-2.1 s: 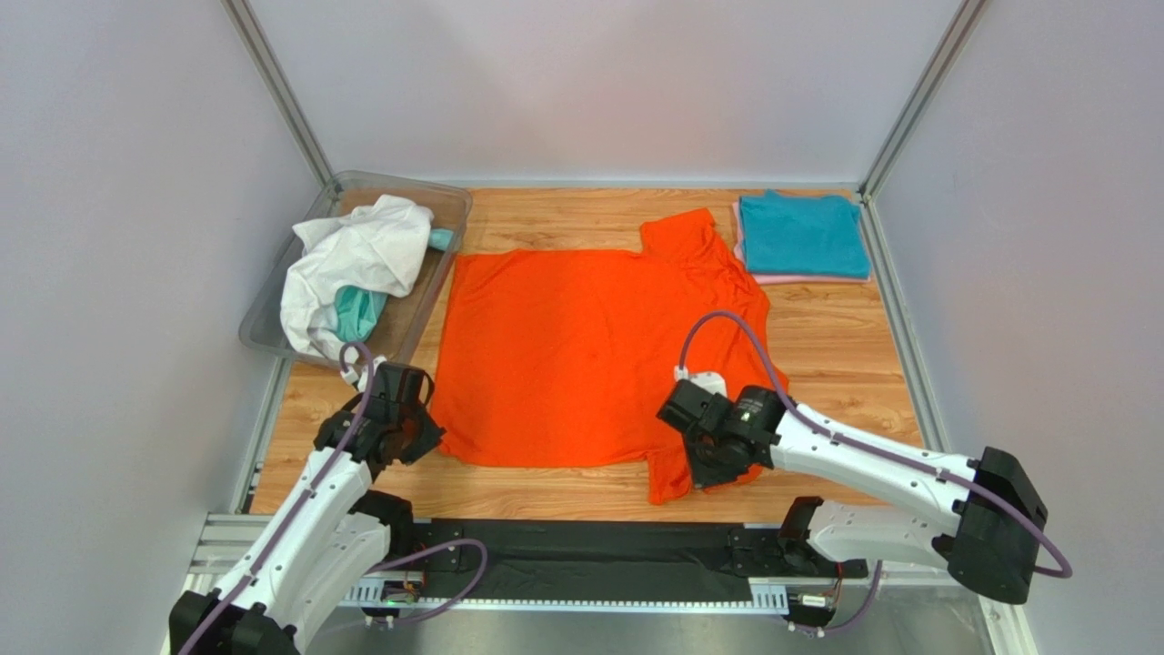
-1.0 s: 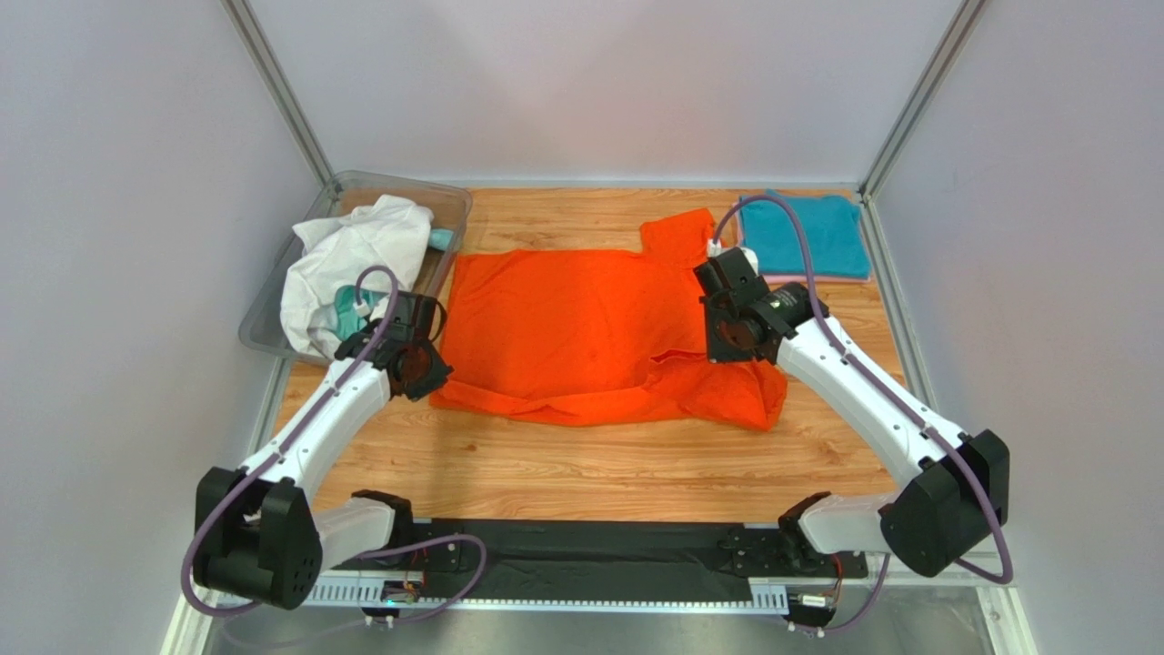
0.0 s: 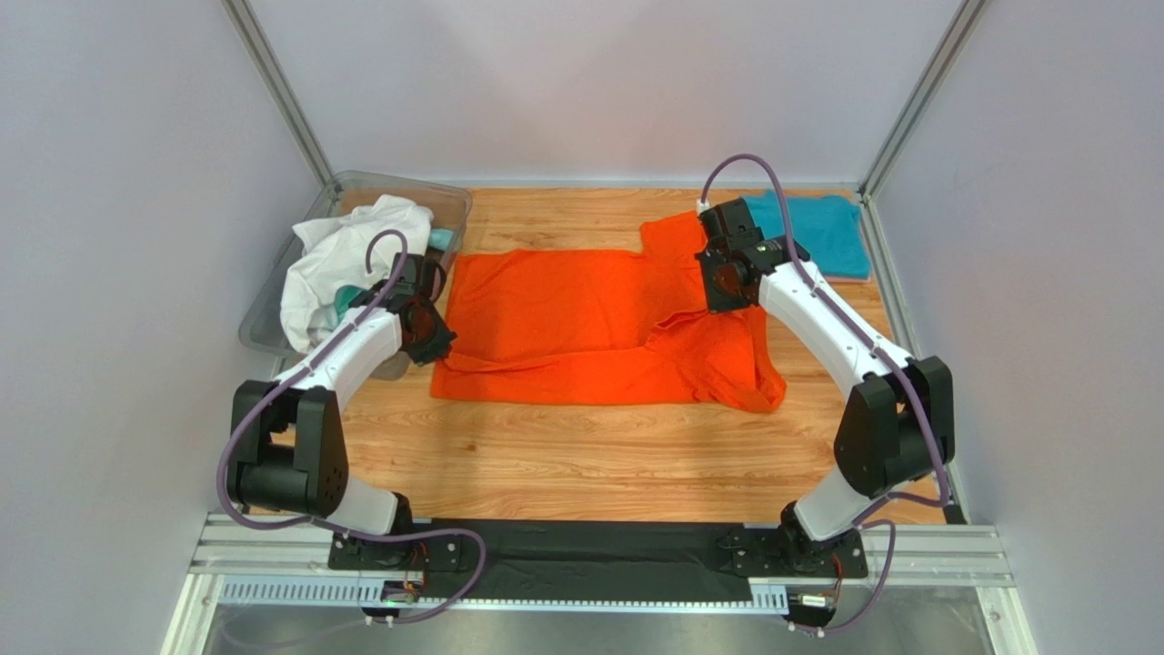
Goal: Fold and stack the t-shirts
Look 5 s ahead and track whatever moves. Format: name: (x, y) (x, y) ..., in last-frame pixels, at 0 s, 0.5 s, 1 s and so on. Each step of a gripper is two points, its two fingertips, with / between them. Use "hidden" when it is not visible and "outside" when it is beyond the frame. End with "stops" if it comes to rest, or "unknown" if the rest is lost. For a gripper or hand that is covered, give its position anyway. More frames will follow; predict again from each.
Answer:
orange t-shirt: (613, 322) (613, 322) (613, 322) (613, 322) (620, 329) (620, 375) (617, 387) (617, 388) (622, 408) stops
robot's left gripper: (444, 354)/(444, 354) (438, 350)/(471, 331) (446, 339)/(489, 316) (479, 364)/(522, 345) (488, 378)/(528, 359) (480, 430)/(522, 412) (468, 422)/(512, 402) (492, 402)/(534, 384) (500, 416)/(540, 398) (479, 356)/(524, 336) (471, 330)/(506, 316)
robot's right gripper: (723, 306)/(723, 306) (705, 283)/(710, 281) (685, 291)/(734, 279) (679, 361)/(727, 360) (693, 390)/(743, 394) (703, 436)/(753, 451) (699, 399)/(752, 412) (678, 407)/(728, 415) (695, 434)/(743, 451) (711, 376)/(763, 394) (723, 377)/(778, 390)

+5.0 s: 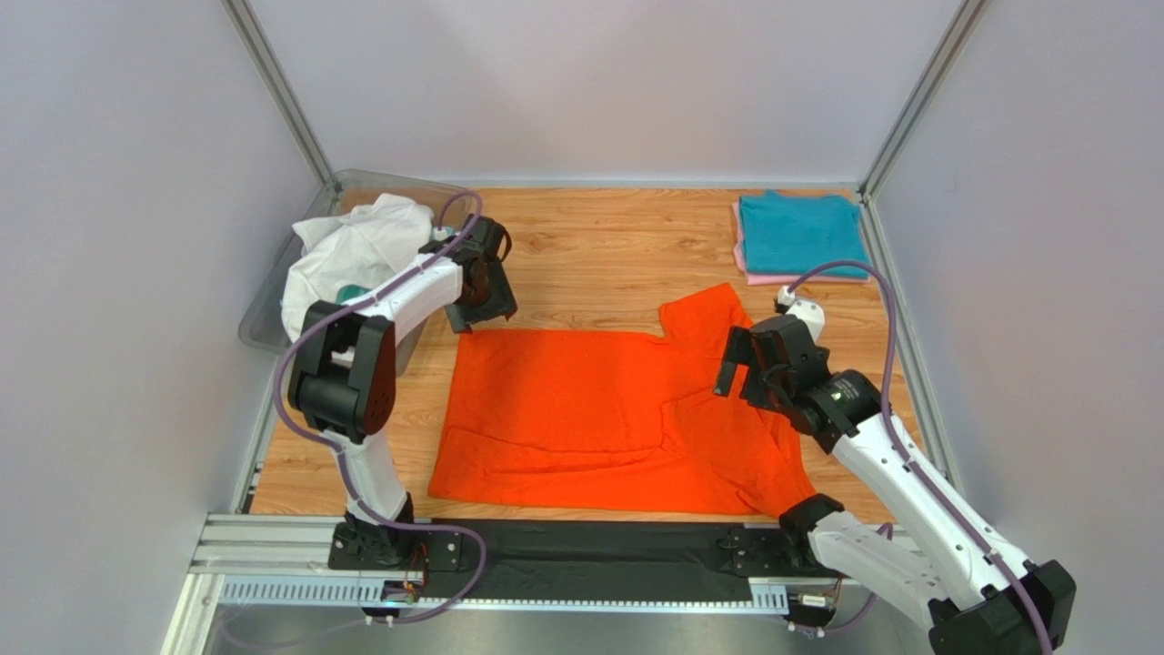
orange t-shirt: (624, 417) (624, 417) (624, 417) (624, 417) (624, 417) (624, 417) (624, 417) (624, 417) (624, 420) (624, 431) (622, 446)
robot's left gripper: (471, 329)/(505, 317) (463, 337)/(490, 328) (468, 332)/(478, 329) (475, 338)/(475, 338) (478, 338)/(478, 338) (480, 334)/(480, 334) (480, 337)/(480, 337) (480, 337)/(480, 337) (474, 338)/(474, 338) (466, 365)/(466, 365) (455, 388)/(455, 388)
robot's right gripper: (723, 379)/(778, 392) (725, 381)/(780, 393) (719, 382)/(773, 393) (714, 367)/(768, 377) (711, 274)/(756, 287) (699, 278)/(739, 283) (705, 284)/(734, 289) (721, 291)/(721, 291) (733, 302)/(733, 302) (745, 358)/(745, 358) (756, 413)/(756, 413)

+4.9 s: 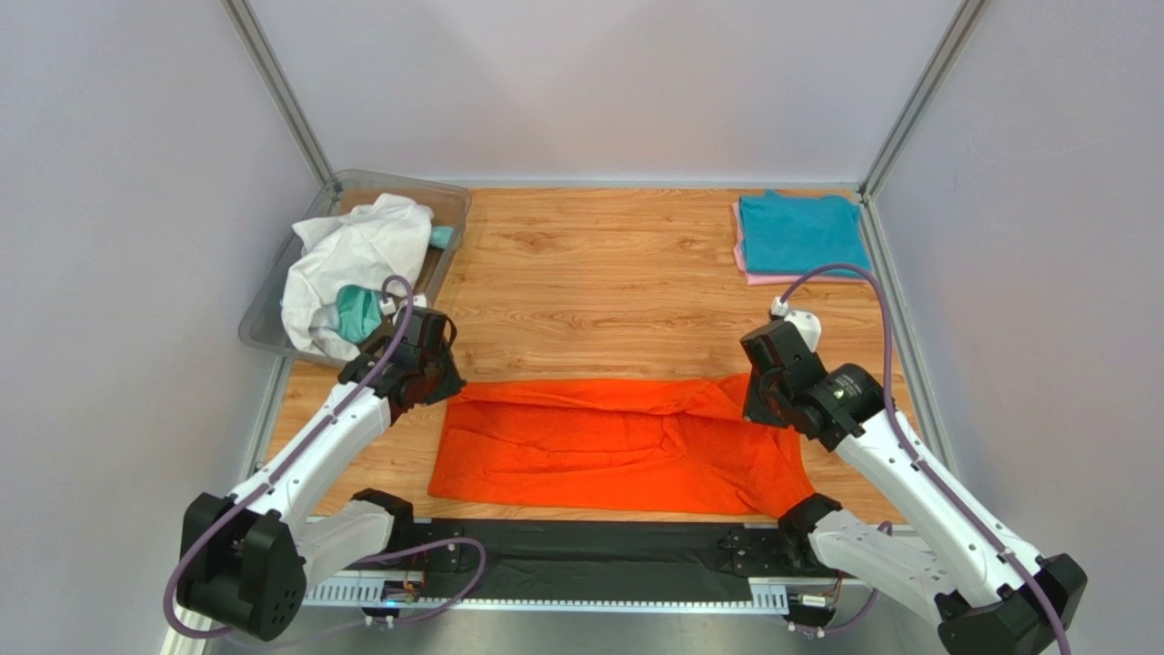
robot's left gripper: (456, 385)/(456, 385) (453, 401)/(453, 401) (436, 427)/(455, 417) (436, 408)/(480, 384) (483, 417)/(526, 400) (470, 429)/(512, 410) (461, 434)/(504, 416) (456, 424)/(500, 406) (455, 424)/(499, 407) (479, 421)/(521, 411) (498, 433)/(536, 422)
robot's right gripper: (755, 407)/(755, 407) (766, 430)/(766, 430) (738, 475)/(760, 480) (694, 434)/(748, 443) (671, 428)/(721, 436) (654, 458)/(699, 462) (638, 506)/(682, 496) (639, 467)/(687, 458) (616, 477)/(662, 471) (640, 456)/(687, 460) (675, 443)/(717, 469)

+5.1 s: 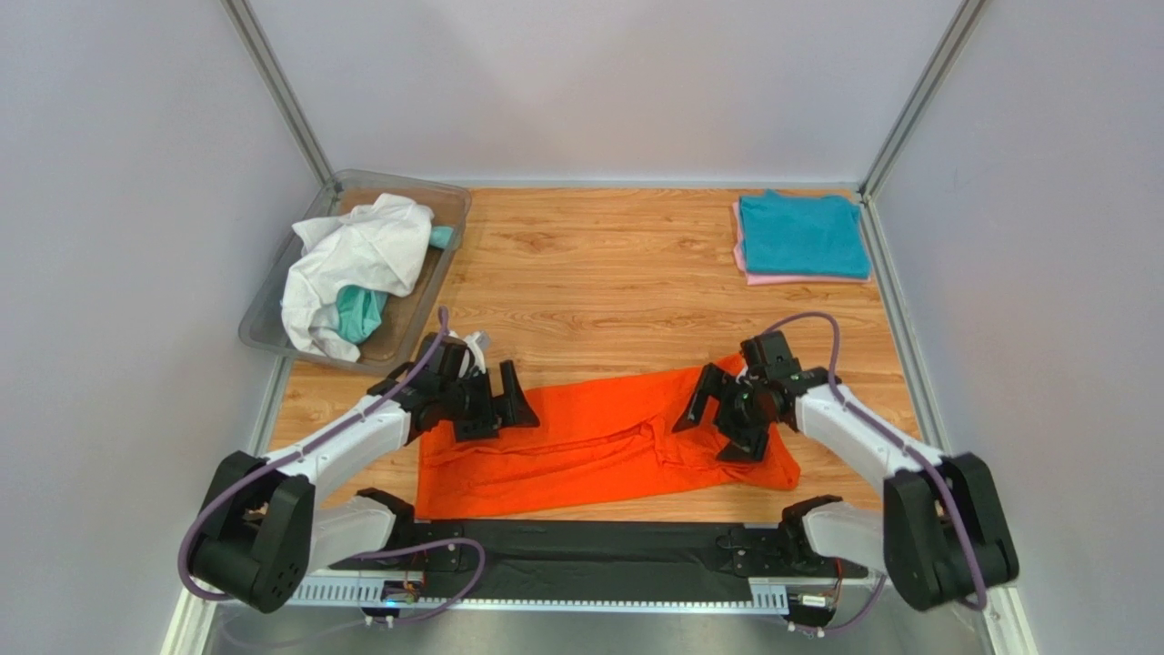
orange t-shirt: (607, 440) (604, 402) (605, 375) (611, 358) (611, 358) (611, 358) (611, 358) (611, 358) (611, 358) (611, 359) (609, 368)
robot's left gripper: (499, 433)/(538, 422) (515, 430)/(551, 418) (558, 438)/(591, 430) (590, 439)/(629, 435) (560, 434)/(600, 434) (524, 487)/(563, 488) (542, 490)/(565, 489) (541, 492)/(549, 492) (546, 492)/(546, 492) (544, 494)/(544, 494) (538, 502)/(538, 502)
robot's right gripper: (675, 429)/(717, 455) (664, 336)/(704, 356) (636, 272)/(674, 281) (615, 248)/(651, 255) (644, 241)/(690, 246) (664, 391)/(710, 401) (656, 439)/(700, 449) (652, 465)/(698, 473) (645, 495)/(689, 498) (654, 511)/(658, 512) (661, 519)/(661, 519)

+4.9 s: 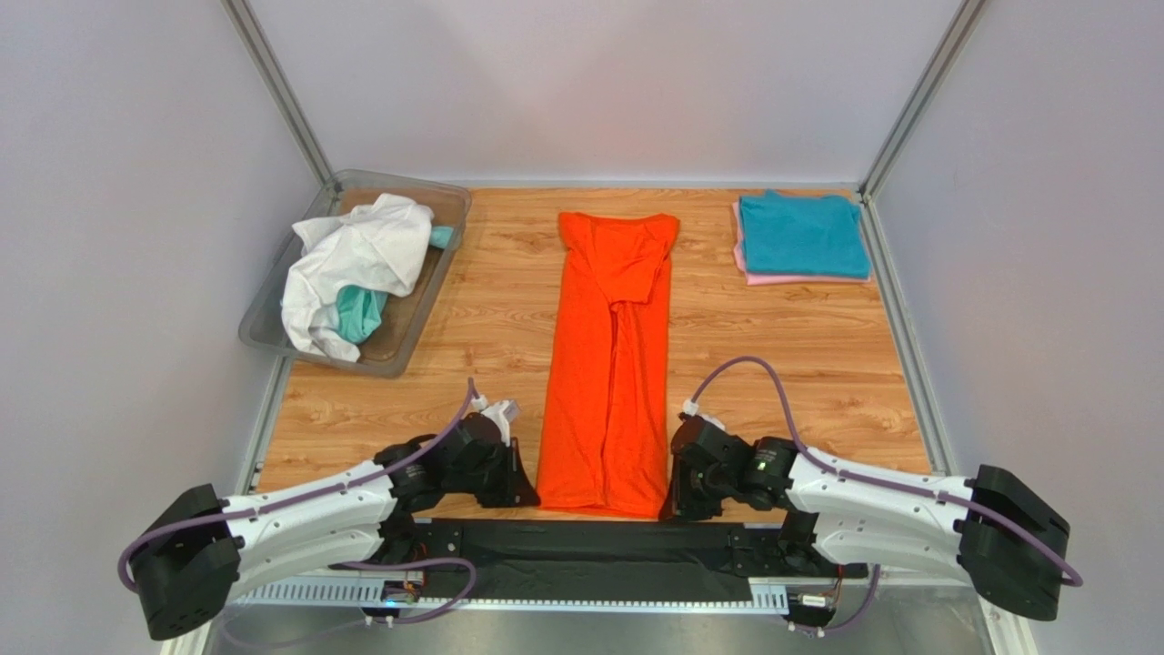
orange t-shirt: (609, 366) (606, 391) (607, 382) (607, 353) (607, 340) stops
robot's left gripper: (538, 500)/(538, 500) (539, 534)/(539, 534) (547, 504)/(547, 504) (553, 433)/(553, 433) (552, 380)/(552, 380) (559, 335)/(559, 335) (561, 332)/(561, 332) (559, 334)/(559, 334) (522, 326)/(566, 318) (463, 392)/(508, 386) (466, 424)/(507, 415)
robot's right gripper: (661, 518)/(661, 518) (663, 553)/(663, 553) (658, 511)/(658, 511) (662, 431)/(662, 431) (666, 373)/(666, 373) (665, 341)/(665, 341) (661, 331)/(661, 331) (657, 336)/(657, 336) (628, 320)/(670, 329) (589, 367)/(633, 366) (561, 344)/(604, 342)

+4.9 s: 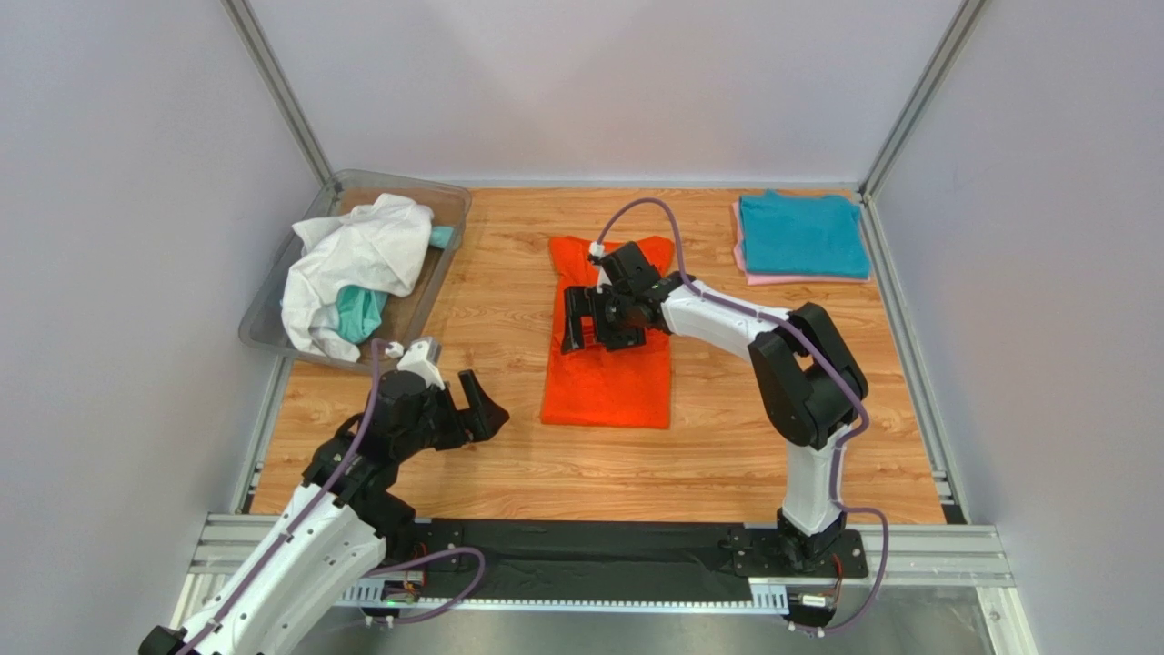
orange t-shirt: (607, 333) (607, 333) (607, 333) (607, 333) (607, 333) (607, 333) (607, 333) (605, 337) (602, 361) (596, 396) (594, 399)
robot's left gripper: (465, 422)/(506, 414) (473, 431)/(513, 422) (503, 432)/(540, 423) (529, 421)/(558, 414) (543, 417)/(554, 414) (546, 416)/(546, 416) (546, 416)/(546, 416) (543, 420)/(543, 420) (529, 415)/(529, 415) (509, 412)/(509, 412) (516, 388)/(516, 388)
robot's right gripper: (564, 349)/(606, 347) (544, 300)/(587, 297) (613, 294)/(664, 296) (674, 367)/(722, 378) (669, 378)/(717, 389) (660, 393)/(702, 403) (650, 420)/(674, 426) (660, 429)/(660, 429) (654, 453)/(654, 453) (652, 471)/(652, 471) (656, 433)/(656, 433)

